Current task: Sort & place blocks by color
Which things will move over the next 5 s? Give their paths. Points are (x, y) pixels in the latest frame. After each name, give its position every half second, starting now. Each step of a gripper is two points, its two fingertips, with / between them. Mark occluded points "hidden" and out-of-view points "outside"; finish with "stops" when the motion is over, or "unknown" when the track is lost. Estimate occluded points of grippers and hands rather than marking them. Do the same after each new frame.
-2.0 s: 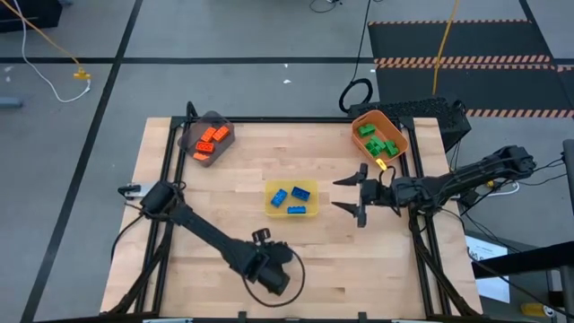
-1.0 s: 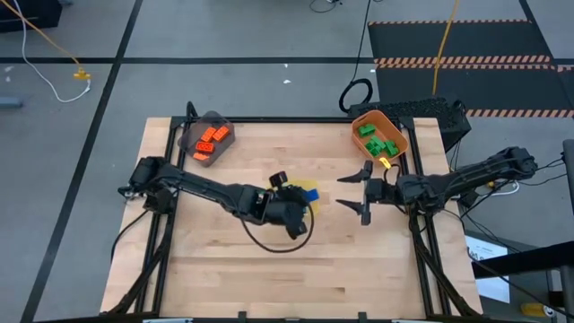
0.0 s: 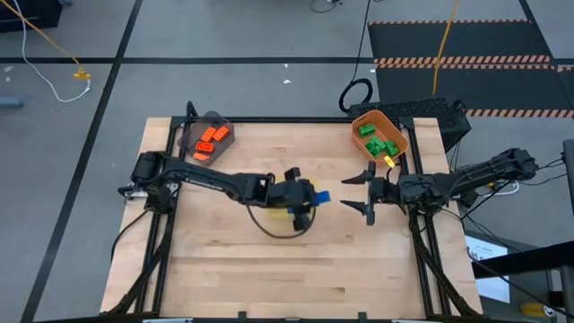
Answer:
blue block: (320, 197) (306, 188) (296, 184) (294, 189) (300, 190) stops
robot's left gripper: (318, 195)/(320, 204) (301, 174)/(304, 182) (293, 186)/(295, 194) (289, 187)/(291, 195) (288, 183)/(293, 200) (299, 181)/(302, 196) (305, 178)/(308, 191) (302, 181)/(304, 194) (290, 174)/(291, 188) (267, 173)/(269, 186) (253, 173)/(255, 185)
robot's right gripper: (341, 200)/(343, 182) (341, 194)/(343, 176) (344, 173)/(351, 155) (341, 172)/(348, 155) (338, 169)/(345, 153) (336, 169)/(344, 153) (334, 171)/(341, 154) (332, 189)/(333, 171) (340, 184)/(342, 167) (348, 186)/(349, 170) (351, 186)/(353, 171)

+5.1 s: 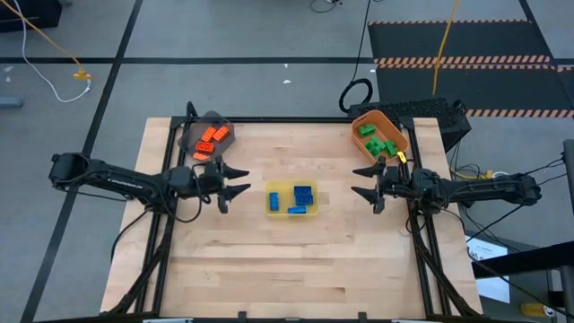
robot's left gripper: (251, 174)/(252, 185) (242, 176)/(244, 187) (238, 178)/(240, 189) (234, 177)/(235, 188) (232, 177)/(233, 188) (230, 175)/(232, 186) stops

